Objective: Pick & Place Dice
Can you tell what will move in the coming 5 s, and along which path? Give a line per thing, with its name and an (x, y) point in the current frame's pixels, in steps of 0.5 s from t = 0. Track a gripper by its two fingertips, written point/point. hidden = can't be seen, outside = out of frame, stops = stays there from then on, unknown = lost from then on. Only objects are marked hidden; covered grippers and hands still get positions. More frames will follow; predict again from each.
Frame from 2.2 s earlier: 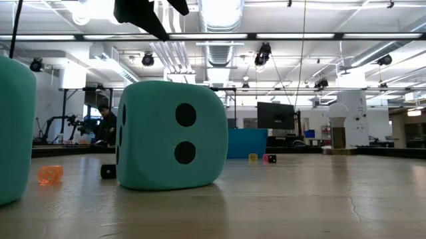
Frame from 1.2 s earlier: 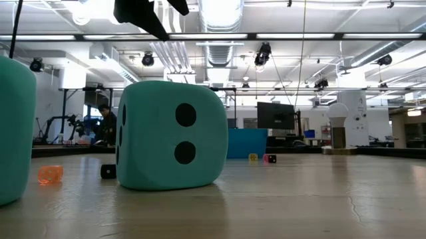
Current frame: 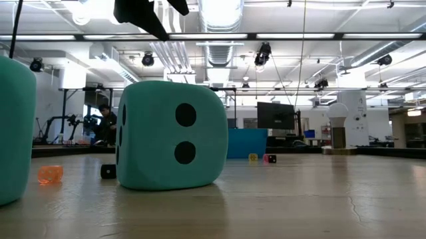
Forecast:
orange foam die: hidden hidden hidden hidden hidden hidden hidden hidden hidden (423, 69) (370, 69)
robot's right gripper: outside outside outside outside outside outside outside outside outside outside (348, 18)/(325, 40)

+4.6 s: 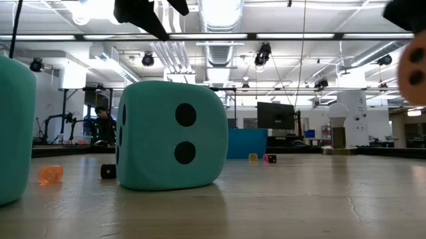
orange foam die: (423, 69) (357, 69) (291, 69) (256, 69) (251, 67) (251, 66) (248, 72) (243, 85) (237, 97) (227, 107) (221, 116)
robot's left gripper: (168, 40)/(187, 15) (168, 40)/(187, 15) (169, 40)/(188, 14) (169, 40)/(188, 14) (169, 40)/(188, 14) (169, 40)/(188, 14) (172, 40)/(193, 18) (171, 44)/(196, 34) stops
robot's right gripper: outside/(424, 52) (335, 25)/(315, 44) (285, 46)/(273, 57) (259, 55)/(252, 61) (256, 55)/(249, 62) (257, 49)/(251, 57) (257, 49)/(251, 57) (252, 70)/(243, 75) (242, 85)/(237, 89) (229, 93)/(225, 96) (221, 104)/(217, 106)

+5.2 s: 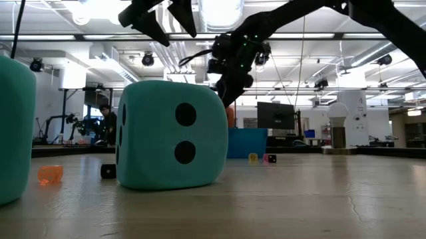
orange foam die: (220, 119) (217, 128) hidden hidden hidden hidden hidden hidden hidden hidden hidden
robot's right gripper: (222, 108)/(217, 109) (219, 117)/(215, 116) (218, 116)/(212, 116) (216, 116)/(212, 115) (219, 110)/(216, 111) (237, 111)/(235, 116) (226, 118)/(225, 123) (226, 117)/(226, 123) (228, 119)/(229, 125) (222, 120)/(223, 127) (219, 115)/(220, 122)

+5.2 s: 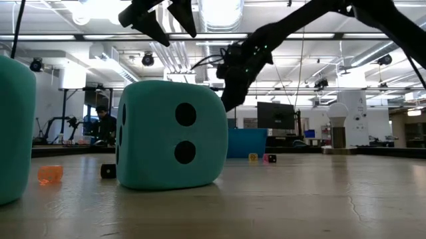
robot's left gripper: (170, 46)/(195, 36) (170, 46)/(195, 37) (170, 46)/(195, 37) (170, 46)/(195, 37) (170, 46)/(195, 37) (170, 46)/(195, 37) (172, 45)/(197, 35) outside outside outside (163, 5)/outside
robot's right gripper: (220, 104)/(222, 112) (227, 71)/(228, 79) (243, 39)/(244, 51) (261, 17)/(259, 33) (284, 7)/(274, 29) outside outside outside stops

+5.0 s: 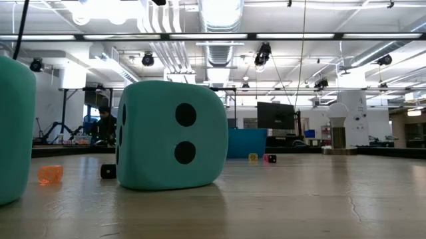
robot's left gripper: (163, 5)/outside (163, 29)/outside (161, 76)/(197, 47) (162, 104)/(200, 82) (151, 97)/(187, 75) (155, 98)/(195, 73) (153, 100)/(193, 76) (145, 100)/(189, 79) (149, 100)/(204, 76) (154, 104)/(209, 83) (154, 110)/(208, 93)

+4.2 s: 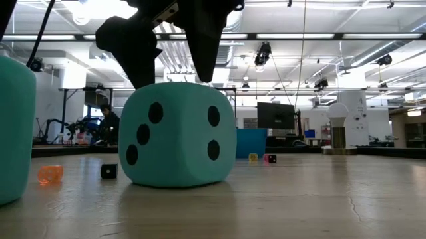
robot's left gripper: (151, 102)/(206, 80) (157, 110)/(214, 91) (149, 101)/(201, 83) (154, 101)/(201, 82) (149, 101)/(194, 84) (142, 101)/(193, 85) (144, 96)/(208, 82) (150, 103)/(217, 90) (144, 94)/(214, 82) (150, 97)/(217, 86) (149, 112)/(218, 101)

